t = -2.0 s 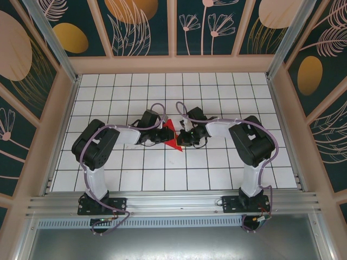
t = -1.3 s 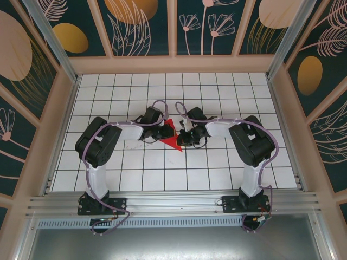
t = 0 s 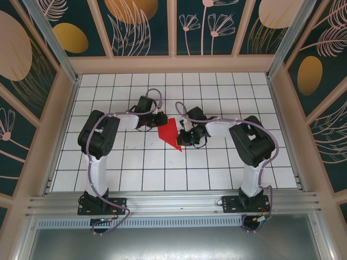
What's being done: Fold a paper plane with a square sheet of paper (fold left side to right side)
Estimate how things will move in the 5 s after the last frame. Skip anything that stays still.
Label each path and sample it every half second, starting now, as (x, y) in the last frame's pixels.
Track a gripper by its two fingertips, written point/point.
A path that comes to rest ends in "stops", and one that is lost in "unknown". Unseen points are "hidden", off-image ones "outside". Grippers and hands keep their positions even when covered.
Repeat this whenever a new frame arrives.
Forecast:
robot's left gripper: (165, 121)/(167, 121) (156, 115)/(158, 114) (147, 111)/(153, 109) (156, 128)/(162, 125) (157, 130)/(163, 125) (161, 126)/(166, 122) (164, 124)/(167, 122) (167, 116)/(167, 116) (161, 122)/(166, 119) (159, 127)/(165, 122) (165, 124)/(168, 121)
robot's right gripper: (179, 145)/(179, 145) (179, 145)/(179, 145) (180, 126)/(186, 126) (173, 130)/(178, 130) (174, 129)/(174, 129) (173, 128)/(173, 128) (175, 126)/(178, 127) (187, 119)/(193, 118) (189, 123)/(195, 124) (177, 127)/(183, 127) (178, 127)/(184, 127)

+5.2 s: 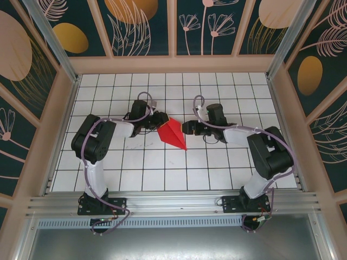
red folded paper: (172, 133) (173, 118) (176, 97) (177, 100) (176, 103) (179, 101) (187, 114) (188, 127) (188, 139) stops
robot's left gripper: (167, 120)/(169, 119) (171, 105)/(171, 105) (173, 83)/(173, 83) (173, 85)/(173, 85) (174, 88)/(174, 88) (166, 87)/(172, 90) (131, 91)/(144, 93) (123, 94)/(137, 94) (126, 99)/(140, 97) (149, 117)/(159, 113) (171, 127)/(180, 123)
robot's right gripper: (181, 128)/(187, 128) (196, 123)/(203, 125) (198, 114)/(203, 111) (184, 109)/(184, 104) (183, 105)/(182, 102) (184, 103)/(184, 103) (184, 107)/(185, 107) (191, 128)/(191, 128) (181, 140)/(190, 133) (184, 123)/(200, 120) (200, 117)/(216, 119)

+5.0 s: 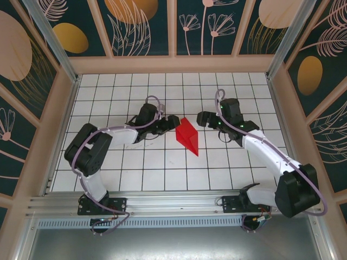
red folded paper: (188, 136) (188, 134) (188, 133) (187, 133) (183, 135) (183, 139) (182, 138) (181, 137) (179, 134) (177, 131) (176, 131)
robot's left gripper: (171, 127)/(180, 122) (178, 127)/(180, 126) (181, 122)/(181, 122) (180, 122)/(181, 122) (178, 123)/(178, 123) (177, 128)/(178, 128) (177, 128)/(178, 128) (171, 128)/(177, 128) (157, 113)/(168, 115) (157, 123)/(169, 127) (160, 127)/(171, 132)
robot's right gripper: (200, 117)/(216, 119) (208, 115)/(224, 119) (219, 115)/(233, 122) (207, 116)/(218, 120) (193, 120)/(199, 122) (187, 124)/(191, 124) (187, 126)/(189, 126) (190, 128)/(190, 128) (190, 128)/(190, 128) (187, 120)/(187, 120) (185, 121)/(186, 121)

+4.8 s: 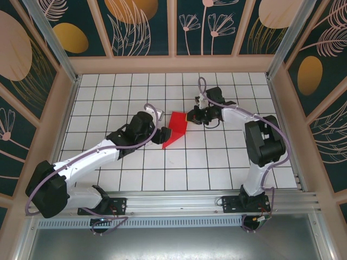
red folded paper: (176, 129) (176, 133) (176, 133) (175, 133) (175, 133) (175, 133) (176, 134) (181, 128) (191, 120) (183, 119) (166, 115)
robot's left gripper: (157, 126)/(169, 130) (165, 133)/(176, 139) (165, 139)/(177, 146) (170, 139)/(182, 146) (170, 139)/(181, 148) (171, 142)/(174, 144) (176, 143)/(177, 143) (179, 139)/(180, 139) (182, 127)/(183, 127) (174, 126)/(175, 126) (161, 124)/(162, 124)
robot's right gripper: (186, 120)/(186, 120) (185, 124)/(185, 124) (185, 124)/(185, 124) (185, 124)/(185, 124) (185, 124)/(185, 124) (184, 124)/(185, 125) (188, 116)/(194, 119) (207, 116)/(215, 119) (207, 118)/(217, 122) (206, 119)/(215, 122) (206, 121)/(215, 124)

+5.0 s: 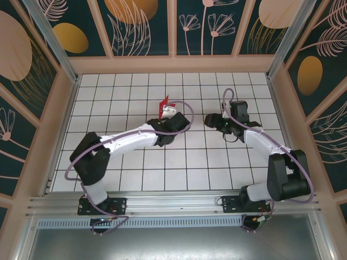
red folded paper: (166, 115) (172, 126) (178, 125) (182, 124) (181, 123) (183, 126) (187, 130) stops
robot's left gripper: (161, 124)/(162, 124) (168, 134)/(168, 134) (171, 132)/(172, 133) (173, 129)/(174, 129) (179, 132)/(179, 132) (183, 133)/(184, 133) (185, 138)/(185, 138) (180, 130)/(190, 133) (158, 121)/(173, 120) (152, 126)/(166, 124) (149, 125)/(164, 123)
robot's right gripper: (206, 121)/(215, 124) (208, 122)/(216, 126) (199, 130)/(202, 131) (184, 131)/(185, 131) (182, 128)/(183, 129) (185, 125)/(187, 126) (199, 121)/(201, 124) (206, 119)/(212, 124) (198, 116)/(207, 123) (180, 127)/(194, 131) (182, 132)/(192, 134)

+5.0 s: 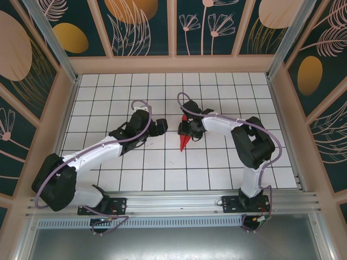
red folded paper: (187, 130) (187, 128) (179, 126) (181, 128) (184, 131) (184, 131) (182, 130) (182, 138) stops
robot's left gripper: (149, 125)/(164, 123) (148, 124)/(163, 122) (139, 121)/(154, 117) (145, 125)/(158, 123) (150, 128)/(164, 127) (162, 134)/(176, 137) (162, 132)/(175, 136) (173, 138)/(186, 146) (182, 144)/(195, 154) (179, 145)/(190, 154) (180, 147)/(184, 151)
robot's right gripper: (182, 133)/(192, 134) (184, 132)/(186, 132) (177, 129)/(177, 129) (177, 134)/(180, 136) (184, 132)/(191, 137) (190, 126)/(196, 131) (189, 122)/(191, 124) (193, 134)/(193, 134) (190, 136)/(191, 136) stops

